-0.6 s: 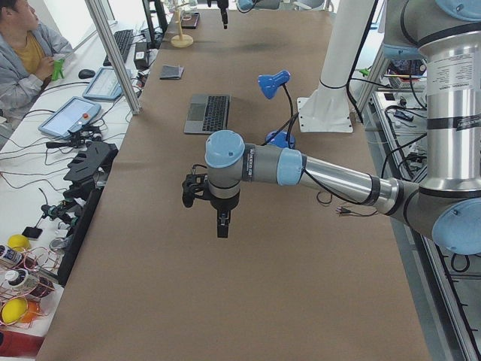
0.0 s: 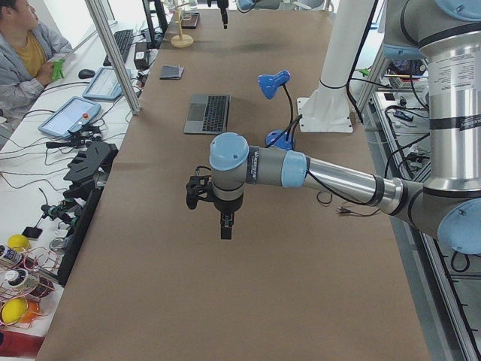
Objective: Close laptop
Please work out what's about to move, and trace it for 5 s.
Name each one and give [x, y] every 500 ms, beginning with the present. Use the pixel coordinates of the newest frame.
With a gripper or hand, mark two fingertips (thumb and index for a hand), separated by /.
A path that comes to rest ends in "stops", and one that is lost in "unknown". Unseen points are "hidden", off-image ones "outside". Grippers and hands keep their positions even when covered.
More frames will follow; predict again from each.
left gripper: [226, 239]/[226, 237] [227, 231]/[227, 229] [228, 224]/[228, 221] [228, 216]/[228, 214] [237, 177]/[237, 175] [243, 142]/[243, 140] [246, 118]/[246, 117] [246, 111]/[246, 109] [246, 106]/[246, 105] [243, 104]/[243, 103] [233, 107]/[233, 105]
right gripper: [225, 29]/[225, 28] [225, 28]/[225, 28] [225, 28]/[225, 27] [224, 28]/[224, 27] [234, 36]/[234, 35] [245, 49]/[245, 48] [252, 59]/[252, 58] [251, 63]/[251, 61] [249, 63]/[249, 61] [243, 63]/[243, 62] [231, 65]/[231, 64]
human hand on the left: [52, 62]/[55, 65] [51, 64]/[55, 67] [50, 66]/[54, 69] [50, 68]/[54, 71] [49, 67]/[54, 70] [49, 67]/[54, 68] [49, 67]/[54, 68] [49, 66]/[54, 68] [49, 66]/[54, 68] [32, 49]/[38, 42] [12, 30]/[19, 16]

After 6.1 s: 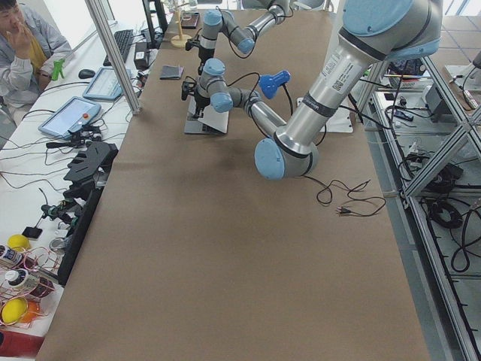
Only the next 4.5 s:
left gripper: [196, 118]/[196, 117] [193, 124]/[193, 122] [192, 126]/[192, 125] [192, 126]/[192, 124] [195, 139]/[195, 137] [206, 179]/[206, 177] [216, 219]/[217, 216] [225, 252]/[227, 249] [231, 263]/[232, 260] [237, 273]/[238, 270]
human hand on the left: [9, 33]/[17, 22] [14, 35]/[20, 26] [21, 40]/[27, 34] [30, 48]/[36, 46] [34, 51]/[40, 51] [30, 45]/[36, 43] [26, 40]/[33, 35] [24, 37]/[31, 31] [29, 46]/[36, 42] [34, 55]/[41, 53]

